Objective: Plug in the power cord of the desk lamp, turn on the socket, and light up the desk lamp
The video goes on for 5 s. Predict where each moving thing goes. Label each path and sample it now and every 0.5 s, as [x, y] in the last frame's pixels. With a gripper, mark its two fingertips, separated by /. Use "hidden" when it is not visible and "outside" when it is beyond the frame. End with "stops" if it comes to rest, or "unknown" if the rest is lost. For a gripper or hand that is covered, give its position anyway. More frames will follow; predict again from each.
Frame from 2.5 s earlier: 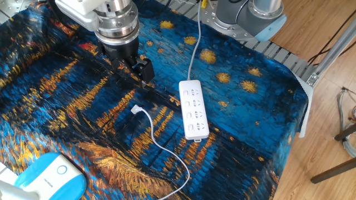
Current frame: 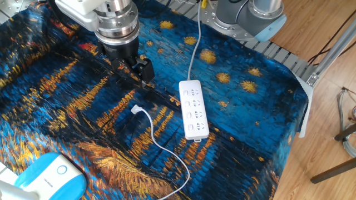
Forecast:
gripper: [142, 83]/[118, 67] [142, 83]/[118, 67] [142, 83]/[118, 67] [130, 89]/[116, 78] [116, 94]/[114, 92] [125, 97]/[123, 95] [130, 105]/[127, 103] [129, 106]/[127, 104] [125, 100]/[123, 98] [128, 97]/[126, 95] [134, 87]/[132, 85]

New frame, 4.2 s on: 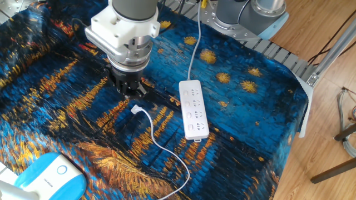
gripper: [125, 98]/[123, 96] [134, 89]/[131, 87] [135, 92]/[132, 90] [132, 103]/[129, 101] [130, 107]/[127, 105] [126, 108]/[115, 103] [128, 117]/[118, 112] [133, 122]/[124, 117] [136, 123]/[127, 116] [137, 122]/[128, 115] [134, 121]/[125, 114]

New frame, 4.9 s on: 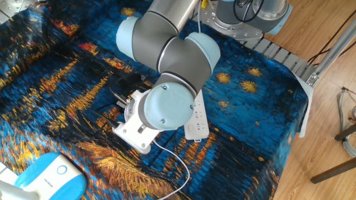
gripper: [136, 121]/[127, 114] [133, 120]/[125, 115] [134, 124]/[121, 117] [134, 122]/[122, 114] [138, 120]/[127, 113] [141, 118]/[130, 110] [141, 116]/[130, 108] [141, 116]/[131, 108] stops

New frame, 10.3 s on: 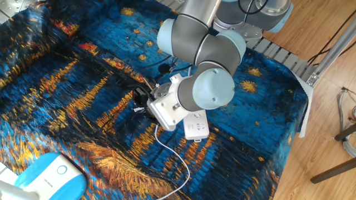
gripper: [140, 112]/[135, 105] [140, 110]/[135, 104] [141, 108]/[136, 102] [142, 108]/[137, 101] [142, 106]/[138, 100] [141, 104]/[139, 101] [143, 103]/[142, 101] [147, 105]/[144, 103] [169, 108]/[165, 108] [188, 114]/[185, 114] [194, 118]/[191, 118]

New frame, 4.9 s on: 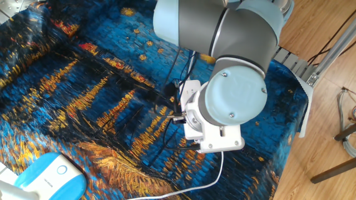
gripper: [194, 117]/[191, 117] [193, 119]/[190, 119] [197, 121]/[194, 121] [200, 120]/[197, 120] [201, 120]/[198, 120] [202, 119]/[199, 120] [202, 119]/[199, 119] [202, 121]/[199, 122] stops

